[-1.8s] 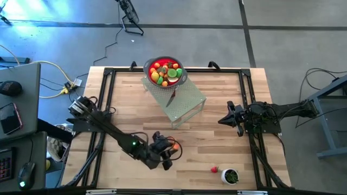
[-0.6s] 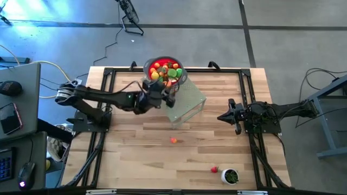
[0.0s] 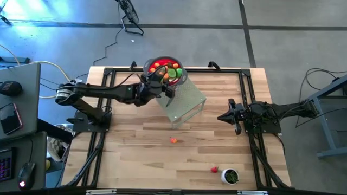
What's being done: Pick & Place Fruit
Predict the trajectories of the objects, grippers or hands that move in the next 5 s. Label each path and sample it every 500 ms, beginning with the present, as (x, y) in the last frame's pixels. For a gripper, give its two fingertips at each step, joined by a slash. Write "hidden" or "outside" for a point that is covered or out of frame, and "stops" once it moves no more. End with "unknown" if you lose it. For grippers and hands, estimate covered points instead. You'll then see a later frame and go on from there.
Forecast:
robot's left gripper: (164, 75)/(169, 78) (164, 74)/(171, 78) (168, 78)/(174, 82) (174, 87)/(176, 89) (176, 112)/(177, 114) (169, 133)/(170, 136) (172, 142)/(173, 144) (172, 146)/(173, 148) (168, 145)/(169, 146) (168, 145)/(170, 147) (165, 148)/(171, 155)

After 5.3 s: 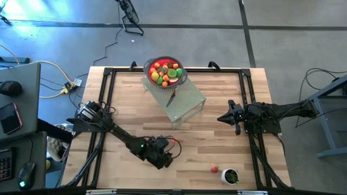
small toy peach: (173, 140) (173, 140) (173, 141) (174, 141) (175, 141) (175, 140) (181, 136) (189, 131) (190, 130) (189, 133) (189, 135)
robot's left gripper: (166, 147)/(172, 155) (169, 145)/(176, 152) (170, 141)/(175, 150) (170, 136)/(176, 144) (171, 135)/(177, 143) (172, 136)/(177, 142) (173, 137)/(176, 141) (173, 137)/(176, 141) (176, 138)/(179, 143) (179, 140)/(180, 142) (180, 142)/(180, 143)

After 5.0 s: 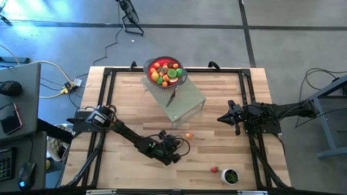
robot's left gripper: (180, 142)/(180, 143) (187, 142)/(187, 143) (186, 141)/(186, 141) (173, 142)/(173, 142) (155, 139)/(155, 139) (148, 125)/(148, 125) (144, 122)/(144, 122) stops
robot's right gripper: (217, 120)/(217, 120) (217, 118)/(217, 118) (217, 113)/(217, 113) (217, 113)/(217, 113) (217, 114)/(217, 114) (216, 115)/(216, 115) (208, 120)/(208, 120) (200, 126)/(200, 126) (189, 124)/(189, 124) stops

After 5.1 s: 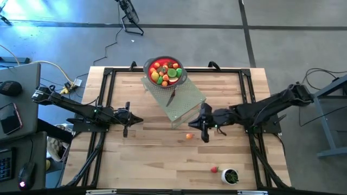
small toy peach: (189, 136) (189, 136) (189, 136) hidden hidden hidden (181, 119) (179, 106) (176, 86) (176, 75) (177, 76)
robot's right gripper: (188, 124)/(188, 123) (186, 133)/(187, 124) (189, 140)/(191, 130) (186, 143)/(188, 133) (187, 141)/(188, 133) (186, 140)/(187, 136) (182, 133)/(182, 129) (176, 108)/(177, 103) (176, 83)/(178, 79) (174, 76)/(175, 72) (173, 77)/(176, 70)

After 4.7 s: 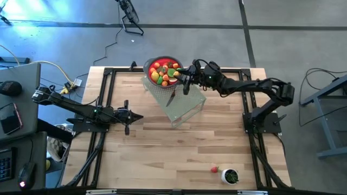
robot's right gripper: (174, 76)/(176, 71) (175, 78)/(178, 70) (191, 96)/(192, 90) (203, 117)/(203, 115) (207, 134)/(207, 134) (213, 141)/(213, 141) (216, 156)/(216, 156) (218, 165)/(218, 165) (216, 169)/(219, 161) (214, 169)/(219, 160) (212, 167)/(217, 157)

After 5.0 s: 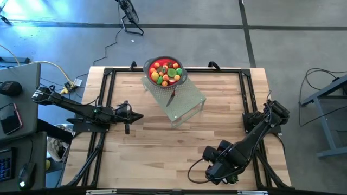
robot's right gripper: (212, 167)/(217, 157) (211, 165)/(216, 156) (212, 166)/(216, 157) (212, 172)/(216, 163) (213, 173)/(217, 165) (214, 175)/(218, 166) (213, 175)/(217, 167) (213, 175)/(217, 167) stops

